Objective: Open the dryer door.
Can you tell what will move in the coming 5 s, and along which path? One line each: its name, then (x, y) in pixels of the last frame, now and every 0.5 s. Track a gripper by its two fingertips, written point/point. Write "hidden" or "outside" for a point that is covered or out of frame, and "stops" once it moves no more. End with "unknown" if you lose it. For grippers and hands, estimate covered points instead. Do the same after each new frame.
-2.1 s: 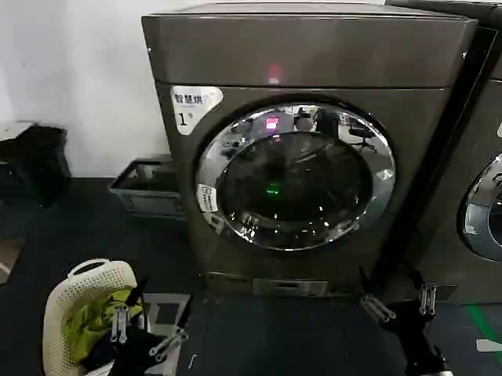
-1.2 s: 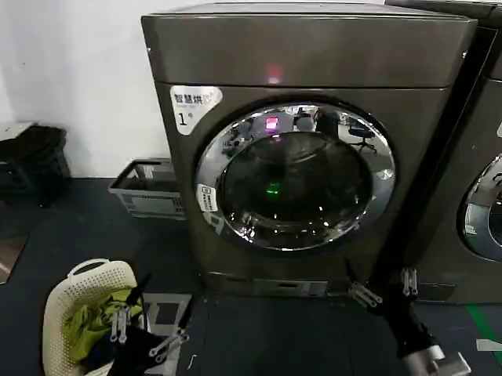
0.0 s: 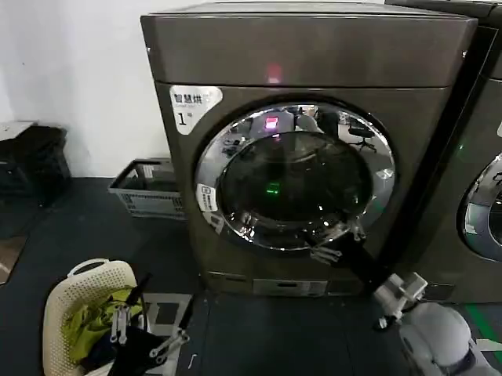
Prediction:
right gripper: (302, 231)/(335, 210) (278, 224)/(309, 202) (260, 219)/(290, 196) (245, 217)/(275, 194) (231, 217)/(261, 194) (219, 216)/(250, 193) (210, 214)/(241, 191) (203, 211)/(234, 189) (195, 210)/(227, 187) (187, 211)/(220, 185) (184, 219)/(214, 190)

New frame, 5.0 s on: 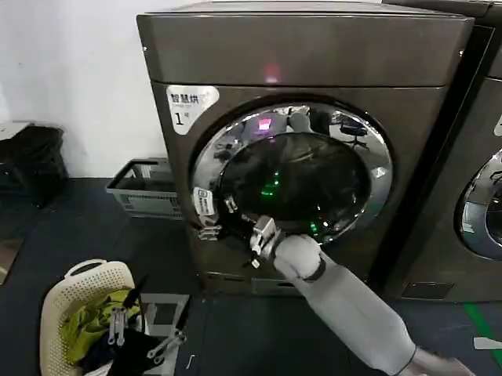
round glass dryer door: (293, 179) (293, 188) (293, 198) (294, 209) (303, 221) (312, 234) (319, 245) (322, 247) (325, 249) (354, 258) (413, 268)
left gripper: (147, 276)/(190, 297) (143, 275)/(186, 295) (141, 274)/(184, 295) (142, 270)/(183, 292) (148, 255)/(187, 277) (154, 239)/(190, 261) (168, 223)/(200, 246) (216, 210)/(242, 237) (266, 212)/(287, 241) (315, 225)/(335, 259) (366, 234)/(390, 279)
right gripper: (184, 219)/(214, 190) (191, 240)/(213, 204) (202, 270)/(219, 224) (216, 299)/(227, 243) (236, 325)/(245, 261) (257, 351)/(262, 278) (279, 370)/(280, 290) (307, 349)/(302, 275) (358, 321)/(361, 264) (410, 315)/(424, 262) outside

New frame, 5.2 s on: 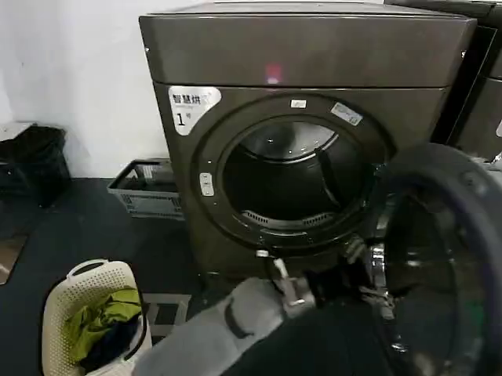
round glass dryer door: (436, 273) (458, 266) (473, 258) (479, 249) (483, 244) stops
left gripper: (387, 237)/(413, 287) (416, 238)/(443, 286) (435, 240)/(463, 285) (439, 242)/(469, 285) (430, 247)/(461, 289) (347, 263)/(375, 301) (234, 276)/(259, 298) (157, 293)/(179, 311) (108, 305)/(109, 323) (85, 306)/(41, 326) (80, 312)/(39, 331)

